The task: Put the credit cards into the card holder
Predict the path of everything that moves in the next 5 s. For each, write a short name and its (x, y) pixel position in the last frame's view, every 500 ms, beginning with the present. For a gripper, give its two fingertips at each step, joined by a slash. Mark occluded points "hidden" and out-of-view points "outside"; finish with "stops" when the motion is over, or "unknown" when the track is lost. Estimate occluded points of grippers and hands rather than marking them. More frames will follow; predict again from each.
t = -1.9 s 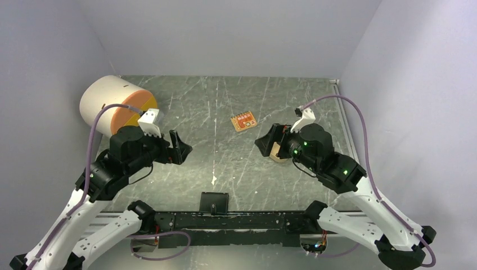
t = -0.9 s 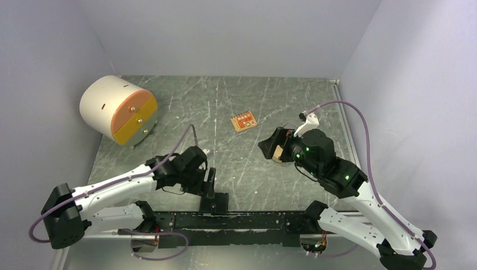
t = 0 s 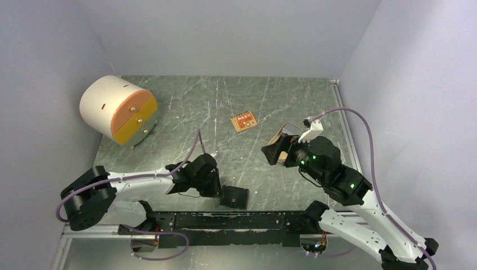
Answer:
black card holder: (234, 197) (224, 166) (222, 170) (221, 172) (224, 171) (232, 171) (233, 171) (233, 171) (235, 170) (239, 169) (240, 169)
robot's left gripper: (223, 196)/(223, 196) (218, 167)/(218, 167) (211, 177)/(223, 172) (200, 168)/(212, 165) (209, 172)/(220, 172) (222, 177)/(224, 177) (221, 173)/(228, 172) (218, 175)/(226, 173) (226, 173)/(232, 171) (230, 172)/(234, 171) (232, 168)/(239, 168)
robot's right gripper: (263, 147)/(283, 146) (260, 148)/(280, 148) (259, 150)/(278, 152) (257, 153)/(275, 154) (256, 152)/(274, 153) (251, 160)/(268, 161) (246, 172)/(254, 174) (242, 179)/(245, 179) stops

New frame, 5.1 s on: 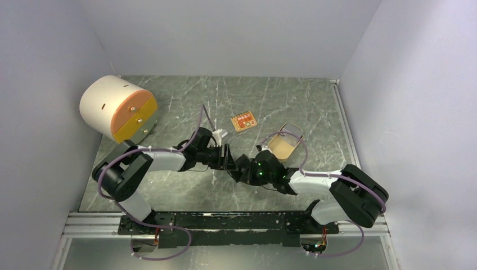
black card holder: (240, 169) (241, 168) (240, 168) (238, 161) (237, 158) (235, 160) (232, 160) (231, 160) (230, 162) (229, 170) (231, 173)
robot's left gripper: (231, 169)/(238, 170) (233, 172)/(237, 173) (231, 176)/(232, 176) (232, 168)/(232, 168) (231, 166)/(231, 166) (231, 168)/(232, 168) (229, 168)/(229, 168) (226, 168)/(226, 168) (226, 171)/(226, 171) (220, 177)/(227, 176) (224, 177)/(224, 177)
robot's right gripper: (241, 179)/(242, 180) (243, 178)/(245, 179) (247, 177)/(251, 178) (238, 162)/(243, 163) (236, 162)/(241, 163) (235, 161)/(242, 162) (235, 159)/(236, 159) (240, 165)/(241, 165) (242, 170)/(242, 170) (243, 173)/(243, 173) (237, 171)/(246, 172)

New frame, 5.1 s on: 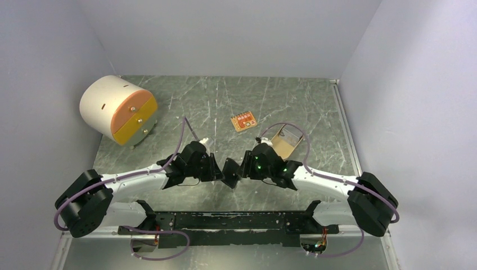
robot's left gripper: (224, 177)/(224, 177) (223, 178)/(224, 178) (214, 176)/(223, 175) (215, 175)/(227, 174) (217, 173)/(229, 173) (217, 169)/(229, 169) (220, 169)/(232, 170) (221, 169)/(232, 171) (221, 167)/(229, 168) (219, 168)/(229, 169) (216, 170)/(226, 170)
robot's right gripper: (237, 172)/(246, 173) (241, 175)/(243, 175) (240, 171)/(240, 171) (237, 168)/(237, 168) (238, 169)/(238, 169) (238, 169)/(239, 169) (238, 168)/(238, 168) (239, 167)/(239, 167) (244, 167)/(244, 167) (248, 169)/(248, 169) (251, 171)/(251, 171)

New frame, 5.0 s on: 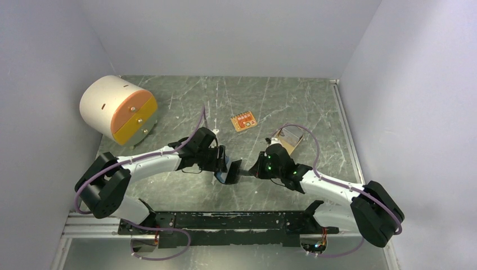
robot's left gripper: (216, 169)/(227, 170) (222, 171)/(223, 171) (225, 173)/(226, 173) (226, 173)/(227, 173) (225, 172)/(225, 172) (224, 172)/(224, 172) (220, 175)/(220, 175) stops
robot's right gripper: (251, 171)/(251, 171) (250, 173)/(254, 173) (241, 164)/(245, 165) (238, 171)/(241, 172) (239, 168)/(244, 169) (233, 166)/(237, 167) (238, 172)/(242, 172) (238, 160)/(244, 160) (265, 130)/(276, 129) (282, 134)/(293, 129) (285, 131)/(299, 123)

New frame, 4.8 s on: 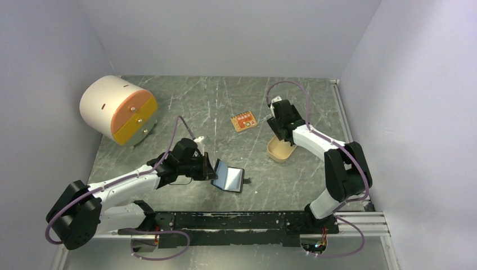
robot's right gripper: (285, 132)/(299, 124) (285, 130)/(298, 121) (286, 134)/(298, 124) (291, 132)/(297, 127) (293, 130)/(296, 127) (294, 130)/(296, 128) (294, 129)/(296, 127) (294, 125)/(295, 125) (289, 126)/(289, 126) (283, 122)/(284, 122) (291, 129)/(291, 129)

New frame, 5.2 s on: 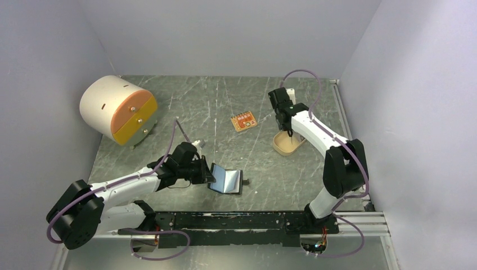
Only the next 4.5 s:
silver credit card: (280, 126) hidden (235, 172) (233, 175) (231, 174) (231, 173) (230, 175) stops
robot's right gripper: (291, 127)/(291, 127) (268, 130)/(268, 130) (238, 166)/(238, 166) (234, 172)/(234, 172) (232, 169)/(233, 169) (234, 167)/(234, 167) (234, 169)/(234, 169) (233, 170)/(233, 170) stops

